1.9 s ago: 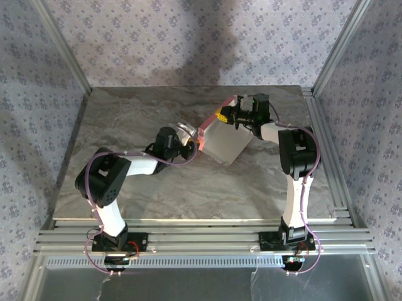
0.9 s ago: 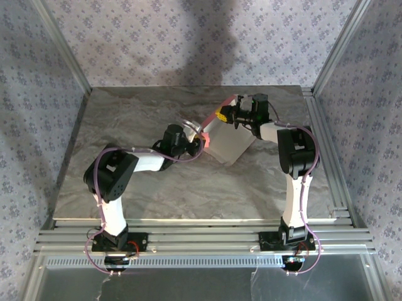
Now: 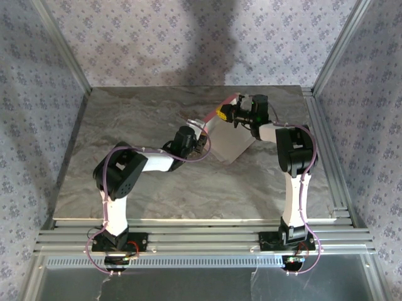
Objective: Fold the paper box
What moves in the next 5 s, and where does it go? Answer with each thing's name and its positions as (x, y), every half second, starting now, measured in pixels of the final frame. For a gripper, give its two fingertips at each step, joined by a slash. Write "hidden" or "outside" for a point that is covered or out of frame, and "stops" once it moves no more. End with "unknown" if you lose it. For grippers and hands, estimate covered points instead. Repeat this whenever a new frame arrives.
pink and white paper box: (227, 130) (227, 128) (226, 130) (222, 132) (207, 139) (208, 142) (210, 145) (210, 147) (210, 148) (208, 149) (205, 152)
robot's left gripper: (199, 132)/(205, 135) (199, 129)/(201, 130) (196, 128)/(196, 128) (192, 128)/(193, 128) (176, 129)/(176, 129) (180, 130)/(180, 130) (179, 137)/(179, 137) (179, 139)/(179, 139) (179, 140)/(179, 140) (178, 141)/(178, 141) (179, 144)/(180, 143)
robot's right gripper: (216, 111)/(216, 111) (217, 108)/(217, 108) (217, 109)/(217, 109) (216, 102)/(218, 112) (251, 100)/(253, 111) (258, 115)/(265, 124) (243, 128)/(254, 131) (232, 129)/(245, 126) (225, 128)/(232, 126) (224, 131)/(225, 130) (223, 134)/(223, 133)

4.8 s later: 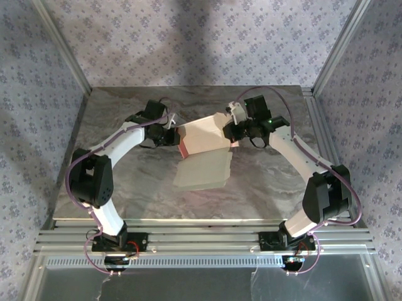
pink and white paper box: (205, 150) (204, 153) (203, 154) (202, 153) (202, 152) (202, 152) (202, 153) (201, 153) (201, 154) (200, 156) (198, 160)
robot's left gripper: (178, 142)/(178, 142) (181, 145)/(183, 145) (183, 147)/(186, 147) (184, 148)/(188, 147) (185, 147)/(187, 147) (185, 147)/(185, 147) (183, 148)/(183, 148) (182, 149)/(183, 149) (179, 151)/(184, 150) (176, 148)/(176, 148) (171, 149)/(171, 149)
robot's right gripper: (223, 132)/(224, 132) (223, 136)/(223, 136) (222, 138)/(223, 138) (222, 139)/(223, 139) (223, 139)/(223, 139) (223, 139)/(223, 139) (223, 140)/(223, 139) (222, 140)/(223, 140) (222, 140)/(223, 140) (221, 135)/(228, 135) (232, 116)/(239, 119)

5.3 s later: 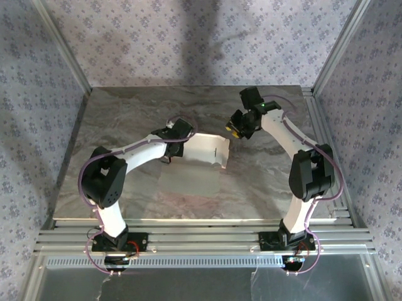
pink and white paper box: (195, 163) (194, 163) (193, 162) (193, 163) (192, 165) (192, 167) (192, 169) (190, 171) (190, 170) (194, 165) (195, 164)
robot's left gripper: (170, 148)/(170, 148) (168, 145)/(168, 145) (168, 144)/(168, 144) (169, 143)/(169, 143) (168, 146)/(169, 146) (169, 148)/(169, 148) (169, 150)/(170, 150) (169, 150)/(169, 150) (169, 149)/(169, 149) (170, 146)/(170, 146) (175, 141)/(175, 141)
robot's right gripper: (229, 129)/(233, 133) (224, 127)/(229, 133) (217, 130)/(223, 135) (215, 134)/(220, 138) (216, 137)/(217, 138) (216, 139)/(216, 139) (217, 141)/(217, 141) (217, 144)/(217, 145) (216, 143)/(218, 145) (217, 123)/(221, 130) (189, 118)/(189, 118)

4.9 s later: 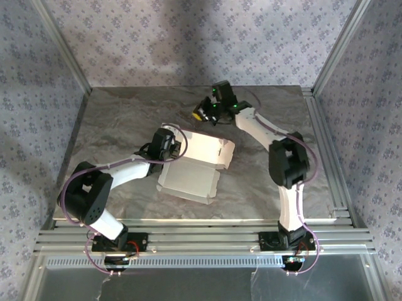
pink and white paper box: (195, 164) (194, 165) (193, 166) (193, 167) (193, 167) (193, 166) (189, 154) (180, 130) (176, 118) stops
robot's left gripper: (174, 142)/(174, 142) (176, 141)/(176, 142) (176, 142)/(176, 142) (176, 144)/(176, 144) (176, 144)/(176, 144) (176, 143)/(176, 143) (168, 138)/(168, 138) (149, 121)/(149, 121) (149, 119)/(149, 119) (154, 120)/(154, 120) (154, 122)/(154, 122)
robot's right gripper: (193, 114)/(194, 114) (176, 117)/(176, 117) (175, 125)/(175, 125) (177, 128)/(177, 128) (177, 130)/(177, 130) (180, 124)/(181, 127) (219, 113)/(221, 117) (240, 139)/(243, 143) (223, 110)/(226, 118) (202, 98)/(205, 106) (202, 98)/(205, 107)

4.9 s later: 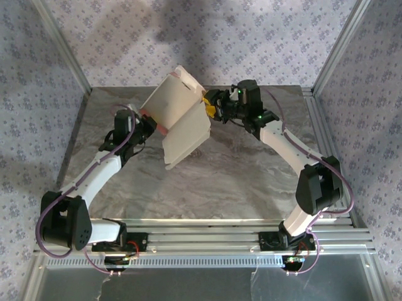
pink and white paper box: (178, 117) (178, 117) (180, 120) (181, 120) (183, 121) (183, 123) (181, 117) (182, 122) (183, 127) (184, 131) (184, 132)
robot's right gripper: (202, 98)/(205, 107) (200, 96)/(203, 105) (201, 102)/(206, 109) (206, 99)/(210, 107) (200, 101)/(204, 109) (202, 106)/(204, 109) (217, 97)/(223, 102) (236, 91)/(240, 94) (225, 100)/(227, 102) (210, 105)/(212, 107) (208, 106)/(211, 107)

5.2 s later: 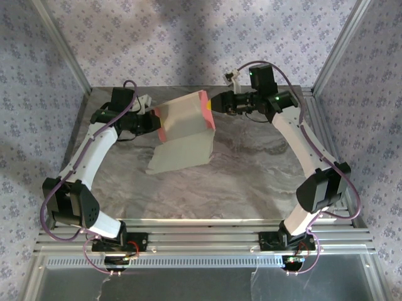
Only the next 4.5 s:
robot's right gripper: (207, 107)/(210, 108) (207, 108)/(213, 108) (220, 103)/(225, 103) (215, 100)/(220, 102) (208, 104)/(212, 105) (203, 104)/(209, 105) (204, 109)/(210, 108) (210, 110)/(212, 109) stops

